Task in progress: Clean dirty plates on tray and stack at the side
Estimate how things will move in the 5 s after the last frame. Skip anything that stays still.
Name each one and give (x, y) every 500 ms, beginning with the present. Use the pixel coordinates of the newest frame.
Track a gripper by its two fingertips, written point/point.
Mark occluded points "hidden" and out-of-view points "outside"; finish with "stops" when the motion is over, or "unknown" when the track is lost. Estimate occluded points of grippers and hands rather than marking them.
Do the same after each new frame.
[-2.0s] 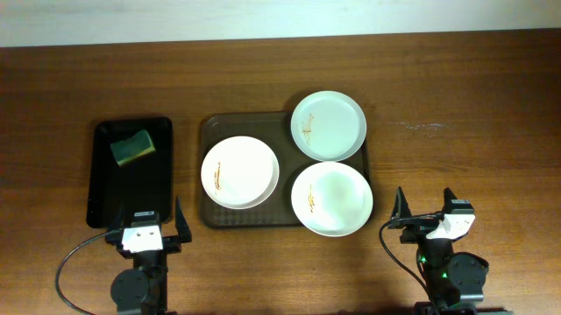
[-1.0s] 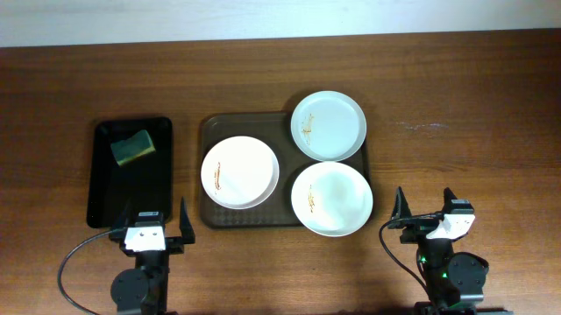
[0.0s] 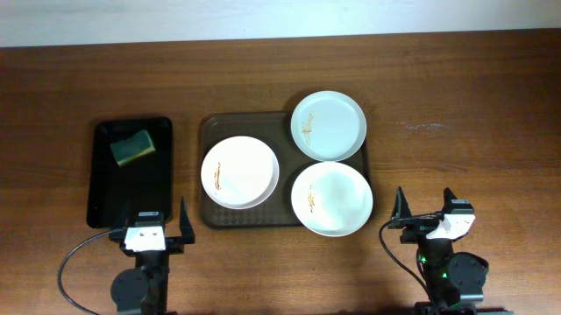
robot's left gripper: (132, 202)/(181, 199) (132, 202)/(181, 199) (132, 202)/(181, 199) (132, 202)/(181, 199) (131, 201)/(180, 199) (105, 183)/(162, 179) (128, 126)/(177, 122) (121, 135)/(168, 127) (95, 145)/(140, 132) (102, 142)/(137, 131) (124, 153)/(135, 141)
robot's right gripper: (399, 189)/(444, 189) (399, 189)/(444, 189) (399, 189)/(444, 189) (399, 189)/(444, 189) (404, 183)/(450, 184) (428, 169)/(482, 169) (412, 106)/(464, 109) (308, 125)/(338, 125) (272, 163)/(285, 163) (272, 172)/(272, 172) (271, 171)/(271, 171)

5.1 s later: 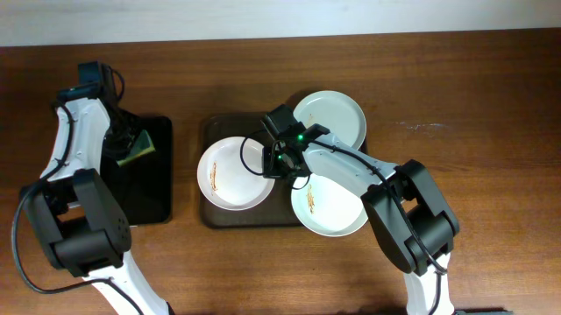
green and yellow sponge: (132, 147) (132, 147) (133, 147) (143, 157) (155, 164) (151, 148) (224, 169) (238, 166) (236, 171) (227, 160) (218, 148)
pale pink plate: (236, 173) (236, 173) (236, 173) (235, 173) (237, 171) (243, 169) (245, 168) (244, 169) (241, 172) (252, 165) (264, 158)
robot's left gripper: (126, 155)/(133, 141) (125, 132)/(143, 141) (131, 139)/(144, 149) (139, 156)/(139, 156) (157, 156)/(157, 156) (142, 147)/(142, 147) (228, 164)/(228, 164) (243, 163)/(243, 163) (239, 170)/(239, 170) (233, 172)/(233, 172) (238, 153)/(238, 153)

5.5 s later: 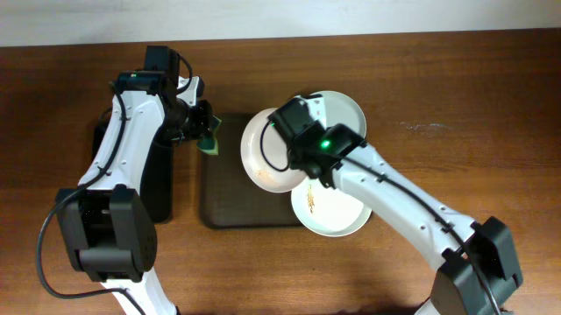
green and yellow sponge: (209, 136) (209, 136) (209, 136) (209, 134) (209, 134) (209, 134) (216, 147) (223, 161) (230, 168) (237, 166) (237, 165)
pale pink plate: (275, 151) (330, 126) (386, 102) (437, 148) stops
cream white plate: (332, 199) (332, 199) (332, 199) (332, 199) (332, 199) (322, 202) (294, 191) (266, 181) (249, 174) stops
robot's left gripper: (209, 133)/(209, 133) (209, 133)/(209, 133) (209, 133)/(209, 133) (209, 131)/(209, 131) (209, 131)/(209, 131) (209, 131)/(209, 131) (203, 135)/(203, 135) (232, 154)/(232, 154) (247, 167)/(247, 167) (216, 166)/(216, 166) (253, 170)/(253, 170)
robot's right gripper: (313, 143)/(313, 143) (309, 121)/(309, 121) (427, 110)/(427, 110) (472, 161)/(478, 166) (364, 175)/(382, 180) (360, 206)/(360, 206) (300, 184)/(300, 184) (288, 175)/(288, 175) (284, 176)/(284, 176) stops

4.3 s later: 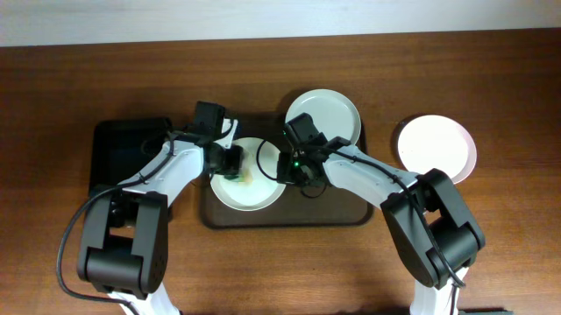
green and yellow sponge: (233, 167) (242, 164) (229, 165) (218, 151) (208, 136) (204, 130) (204, 131) (204, 131) (204, 131) (207, 132) (210, 133)
cream white plate: (249, 174) (246, 176) (245, 175) (244, 178) (284, 175) (296, 147) (412, 105) (437, 150) stops
pale blue plate: (323, 124) (323, 124) (323, 124) (323, 124) (323, 124) (323, 124) (323, 124) (323, 124) (329, 131) (317, 140) (300, 149)
robot's left gripper: (234, 165)/(234, 165) (245, 161)/(245, 161) (238, 176)/(238, 176) (219, 146)/(219, 146) (204, 124)/(204, 124) stops
robot's right gripper: (284, 176)/(284, 176) (282, 178)/(282, 178) (282, 177)/(282, 177) (280, 179)/(280, 179) (320, 167)/(320, 167) (318, 144)/(318, 144) (460, 120)/(460, 120) (461, 148)/(490, 166) (348, 139)/(359, 144) (334, 156)/(350, 159) (346, 145)/(350, 146)

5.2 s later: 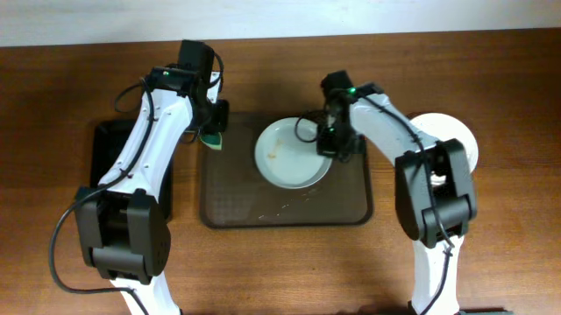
green and yellow sponge: (211, 133) (230, 138) (249, 143) (251, 139) (227, 120) (223, 117) (222, 116) (222, 116) (222, 116) (188, 129) (132, 152)
pale blue plate: (294, 153) (284, 154) (274, 156) (272, 158) (280, 160) (420, 128) (416, 109) (368, 86) (431, 130) (449, 147) (437, 147)
robot's left gripper: (213, 127)/(213, 127) (257, 161)/(257, 161) (243, 148)/(243, 148) (246, 150)/(246, 150) (235, 135)/(235, 135) (224, 116)/(224, 116) (224, 114)/(224, 114) (223, 114)/(223, 114) (223, 114)/(223, 114) (223, 114)/(223, 114) (132, 150)/(133, 149)
robot's right gripper: (329, 156)/(330, 156) (304, 163)/(304, 163) (302, 161)/(302, 161) (300, 162)/(300, 162) (302, 168)/(302, 168) (468, 138)/(468, 138) (512, 129)/(512, 129) (393, 94)/(393, 94) (482, 130)/(482, 130) (452, 168)/(474, 182) (388, 130)/(418, 139)

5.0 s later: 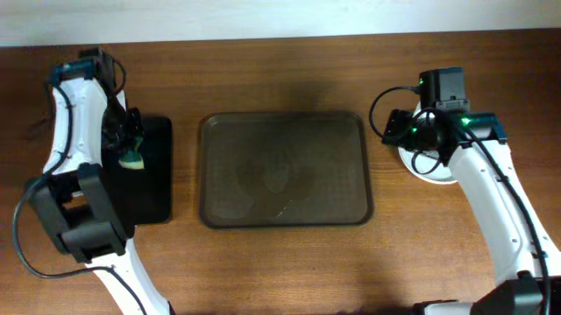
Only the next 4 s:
green and yellow sponge: (132, 152) (130, 175) stops
robot's left gripper: (132, 150)/(133, 149) (95, 116)/(146, 101) (95, 115)/(145, 100) (96, 115)/(146, 100) (96, 115)/(146, 100) (82, 121)/(135, 105) (106, 205)/(155, 191) (119, 206)/(167, 197) (119, 206)/(167, 197)
robot's right gripper: (388, 130)/(418, 139) (397, 113)/(446, 121) (416, 117)/(472, 122) (407, 168)/(456, 166) (393, 190)/(438, 188) stops

